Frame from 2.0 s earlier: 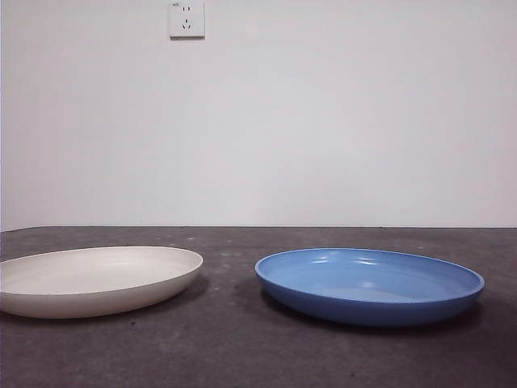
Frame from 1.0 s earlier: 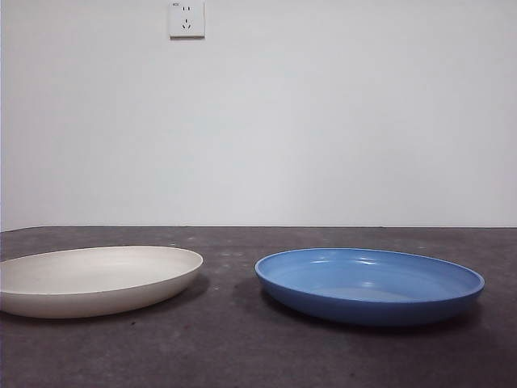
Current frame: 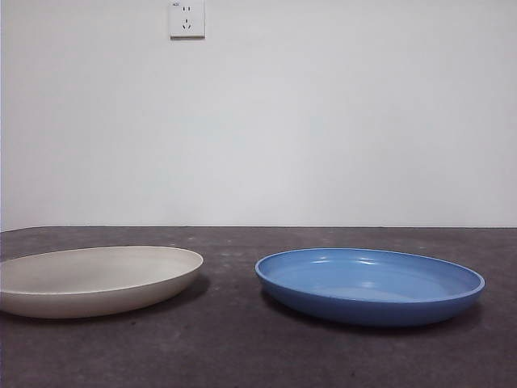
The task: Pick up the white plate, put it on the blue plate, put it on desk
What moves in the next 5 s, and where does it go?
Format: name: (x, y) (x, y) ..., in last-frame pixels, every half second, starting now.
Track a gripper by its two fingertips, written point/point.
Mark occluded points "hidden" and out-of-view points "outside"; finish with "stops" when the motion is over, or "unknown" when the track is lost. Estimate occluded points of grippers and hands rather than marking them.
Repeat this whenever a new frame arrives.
white plate: (95, 281) (95, 281) (95, 281) (95, 281) (95, 281) (95, 281) (95, 281) (95, 281) (98, 278) (120, 253) (202, 211)
left gripper: outside outside outside outside (0, 218)/(58, 183) (0, 244)/(65, 208) (0, 270)/(73, 232) (0, 277)/(56, 249) (1, 278)/(17, 273) (22, 248)/(35, 245) (103, 201)/(118, 198)

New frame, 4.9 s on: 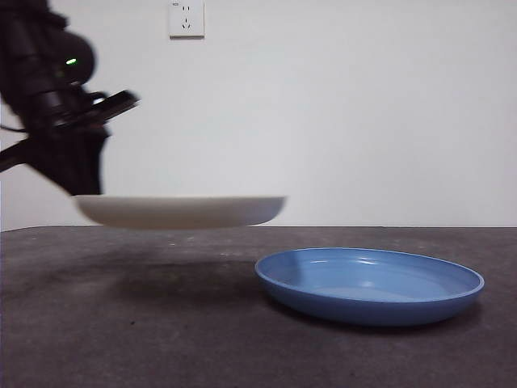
white plate: (180, 212) (288, 208) (365, 239) (373, 258) (370, 270) stops
left gripper: (83, 201)/(99, 199) (179, 200)/(194, 197) (252, 231)/(264, 227) (259, 243)/(273, 241) (256, 251)/(295, 239) (250, 239)/(319, 209) (239, 185)/(311, 145) (208, 62)/(277, 2) outside outside outside

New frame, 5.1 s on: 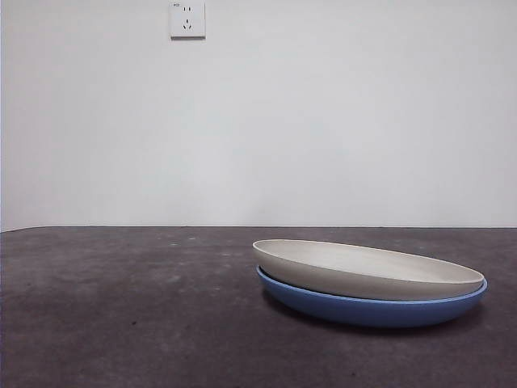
white plate: (368, 272) (368, 272) (368, 272) (368, 272) (368, 272) (369, 273) (372, 274) (328, 215) (263, 230) (253, 267) (254, 270)
blue plate: (369, 287) (369, 287) (369, 287) (369, 287) (369, 287) (371, 287) (375, 289) (331, 228) (266, 245) (255, 281) (256, 284)
right gripper: outside (431, 128)/(508, 176) (407, 228)/(483, 275) (398, 243)/(474, 286) (425, 259)/(455, 274) (440, 275)/(462, 279) (453, 277)/(465, 278) (406, 208)/(418, 211) (346, 226)/(359, 227) (337, 266)/(350, 267) (338, 272)/(359, 280)

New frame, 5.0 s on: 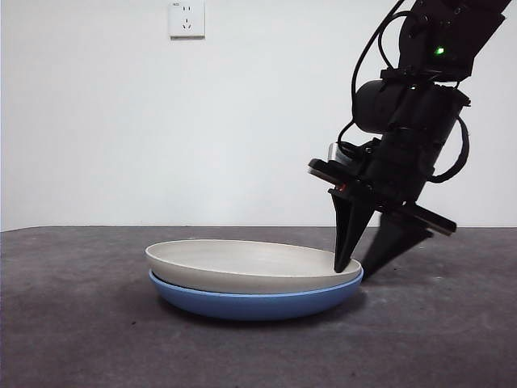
right gripper: (338, 272)/(359, 280) (340, 170)/(417, 203) (390, 38)/(475, 82) outside outside outside outside outside outside outside outside

